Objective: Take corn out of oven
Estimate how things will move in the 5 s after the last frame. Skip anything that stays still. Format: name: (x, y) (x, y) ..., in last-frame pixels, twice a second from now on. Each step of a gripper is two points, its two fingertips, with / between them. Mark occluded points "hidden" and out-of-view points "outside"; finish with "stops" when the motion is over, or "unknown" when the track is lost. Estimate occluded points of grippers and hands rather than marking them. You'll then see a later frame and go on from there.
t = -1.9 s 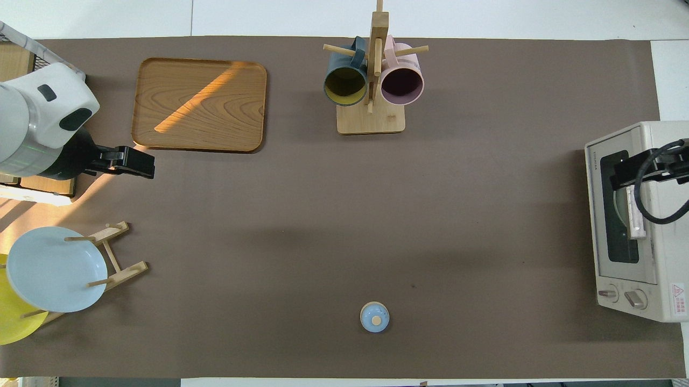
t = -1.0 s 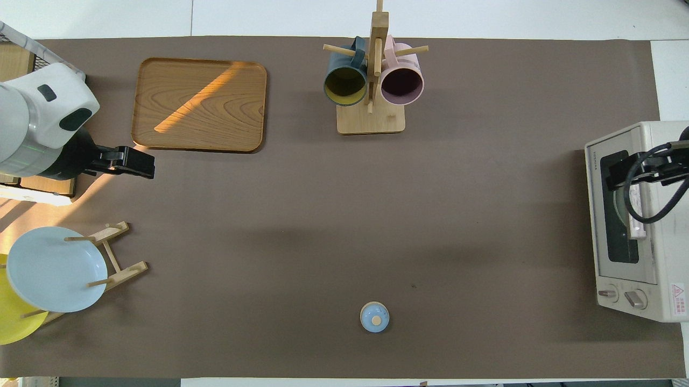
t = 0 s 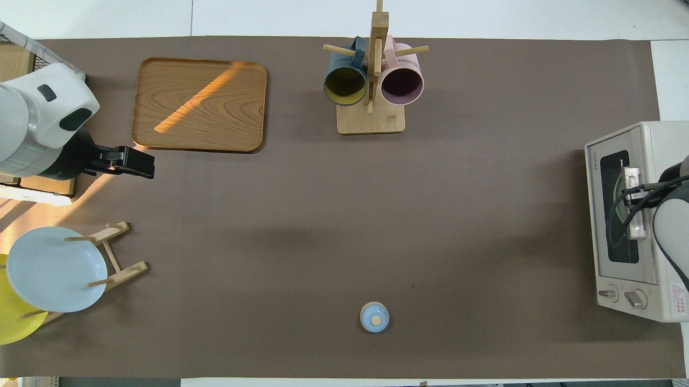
toaster oven door: (621, 206) (621, 206) (611, 205) (586, 206) (563, 210) stops
pale green plate: hidden hidden hidden hidden hidden hidden hidden (609, 197) (609, 197) (602, 196) (585, 193)
robot's right gripper: (633, 204)/(633, 204) (632, 205)/(632, 205) (621, 205)/(620, 205) (573, 206)/(573, 206) (527, 208)/(526, 208) (516, 210)/(516, 210) (531, 204)/(525, 205) (573, 211)/(552, 211) (578, 209)/(559, 212) (571, 213)/(567, 214) (527, 207)/(526, 208)

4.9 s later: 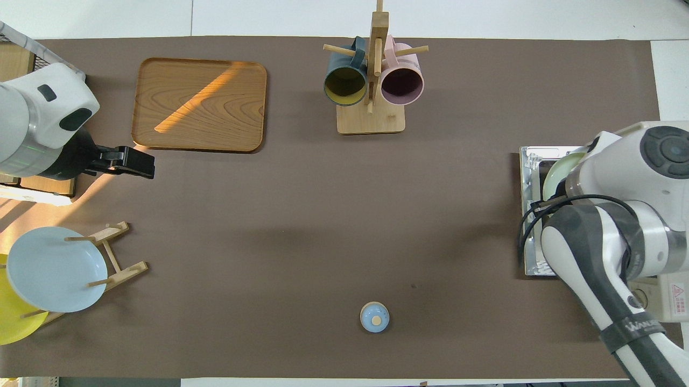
toaster oven door: (559, 211) (559, 211) (559, 211) (559, 211) (559, 211) (559, 211) (559, 211) (563, 210) (588, 207) (621, 206) (621, 206)
pale green plate: (585, 193) hidden (376, 221) stops
yellow corn cob: hidden hidden (389, 224) (387, 223) (382, 221) (378, 220) (378, 220) (378, 220) hidden hidden (369, 214)
robot's left gripper: (147, 170)/(93, 168) (147, 170)/(93, 168) (147, 170)/(93, 168) (140, 168)/(85, 168) (154, 160)/(100, 158) (290, 180)/(244, 166) (362, 209)/(325, 188) (393, 221)/(360, 200) (399, 233)/(367, 212) (393, 226)/(368, 212) (373, 205)/(352, 196)
robot's right gripper: (542, 208)/(541, 208) (453, 208)/(452, 208) (351, 224)/(350, 224) (344, 214)/(332, 212) (394, 185)/(392, 185) (487, 200)/(487, 200) (518, 214)/(518, 213) (520, 213)/(519, 213) (579, 206)/(578, 206) (639, 204)/(638, 204) (657, 201)/(656, 201)

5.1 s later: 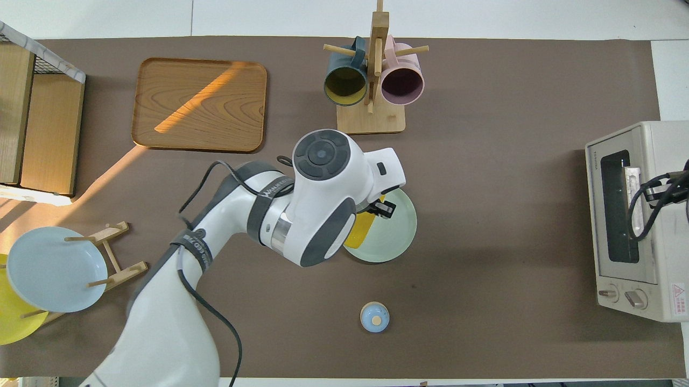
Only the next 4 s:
yellow corn cob: (363, 211) (252, 152) (193, 128) (204, 105) (202, 101) stops
robot's left gripper: (360, 196)/(338, 188) (243, 137)/(220, 138) (196, 119)/(174, 124) (209, 94)/(189, 98) (209, 91)/(178, 98) (179, 87)/(135, 96) (107, 134)/(47, 143) (114, 175)/(57, 184) (117, 167)/(59, 172)
robot's right gripper: (663, 201)/(661, 201) (662, 199)/(647, 201) (670, 183)/(614, 193) stops

